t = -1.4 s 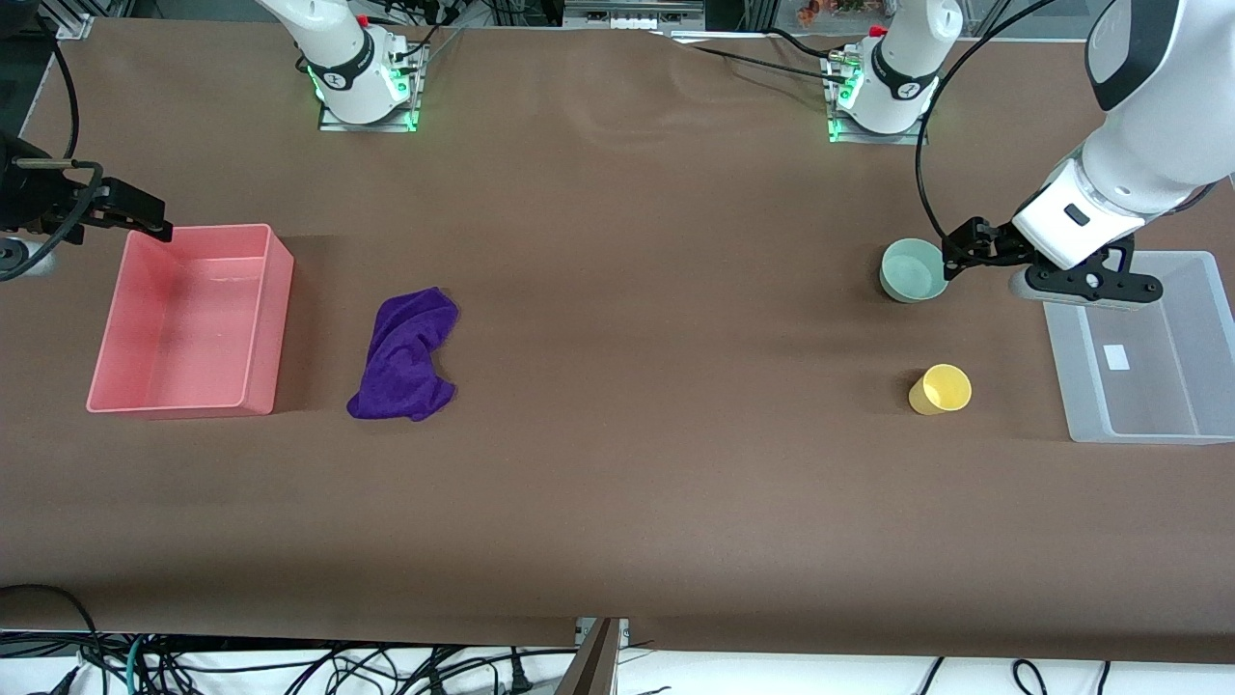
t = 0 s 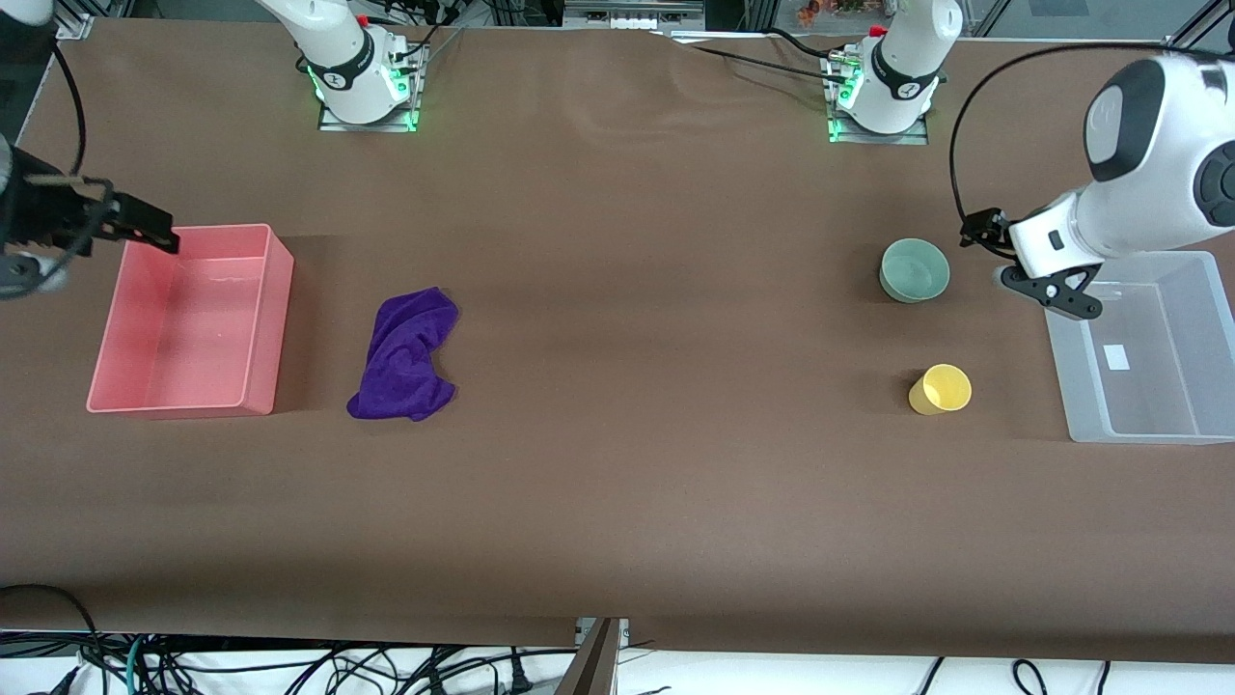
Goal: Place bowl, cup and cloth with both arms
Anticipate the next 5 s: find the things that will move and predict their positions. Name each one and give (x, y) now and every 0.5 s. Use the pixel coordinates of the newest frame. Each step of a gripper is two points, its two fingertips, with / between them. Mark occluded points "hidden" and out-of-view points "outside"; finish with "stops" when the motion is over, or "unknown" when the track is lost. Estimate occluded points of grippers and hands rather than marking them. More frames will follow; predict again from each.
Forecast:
green bowl: (913, 270) (913, 270) (913, 271) (916, 276) (991, 273) (1133, 265) (1129, 329) (1123, 339) (1123, 340) hidden hidden
purple cloth: (405, 355) (405, 355) (405, 355) (405, 355) (403, 355) (391, 357) (262, 348) (139, 311) (167, 317) (201, 322) (216, 322)
robot's left gripper: (964, 241)/(1020, 263) (941, 270)/(989, 292) (920, 282)/(954, 300) (935, 294)/(939, 296) (1007, 295)/(1009, 296) (1156, 289)/(1158, 290) (1153, 350)/(1155, 352) (1163, 341)/(1193, 364) (1109, 337)/(1163, 372) (957, 374)/(1008, 398) (938, 381)/(970, 397)
robot's right gripper: (92, 247)/(172, 245) (229, 332)/(296, 323) (333, 362)/(386, 351) (365, 364)/(414, 353) (379, 363)/(414, 355) (381, 358)/(385, 357) (255, 328)/(260, 327) (107, 292)/(113, 290) (152, 295)/(156, 294) (173, 308)/(194, 300) (117, 314)/(175, 295)

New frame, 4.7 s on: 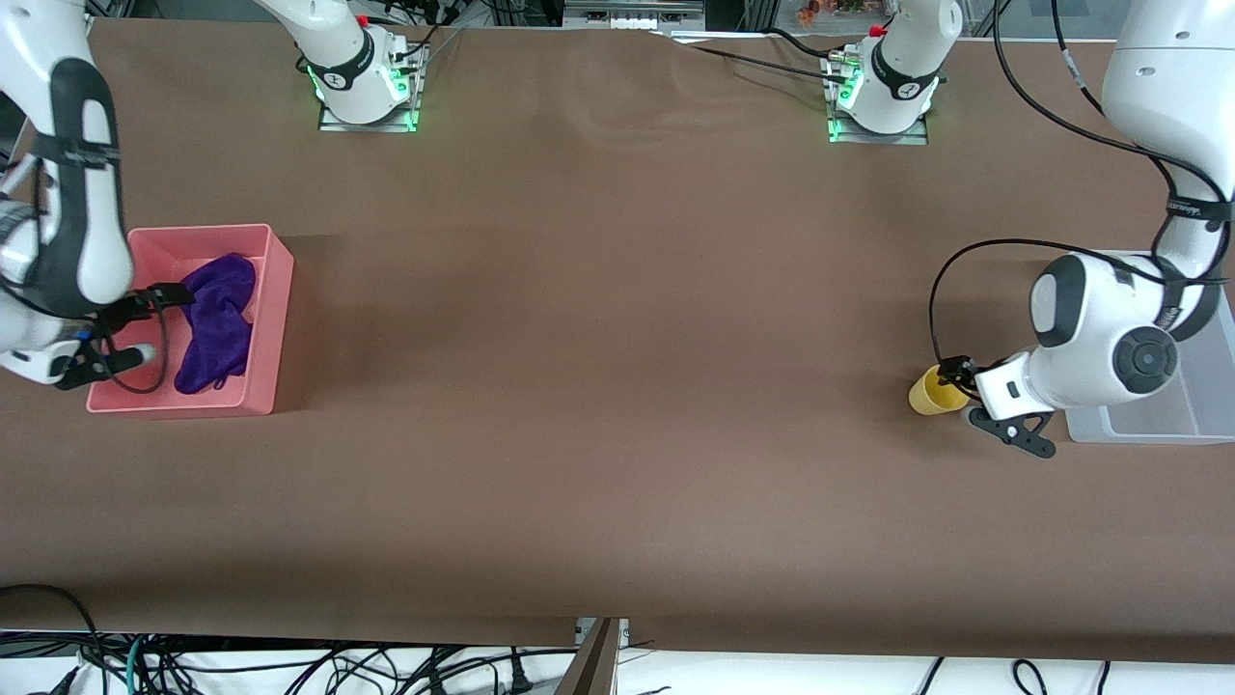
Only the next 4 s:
yellow cup: (940, 390) (938, 390) (981, 367) (1108, 314) (1139, 312) (1132, 326) (1127, 336) stops
robot's left gripper: (944, 379)/(992, 401) (946, 387)/(961, 394) (999, 376)/(1001, 377) (1153, 316)/(1155, 317) (1154, 338)/(1159, 342) (1153, 328)/(1195, 360) (1039, 316)/(1100, 350) (973, 273)/(1045, 298) (1007, 247)/(1085, 260)
robot's right gripper: (151, 312)/(190, 298) (139, 305)/(203, 289) (103, 261)/(182, 247) (77, 242)/(159, 228) (82, 237)/(162, 228) stops

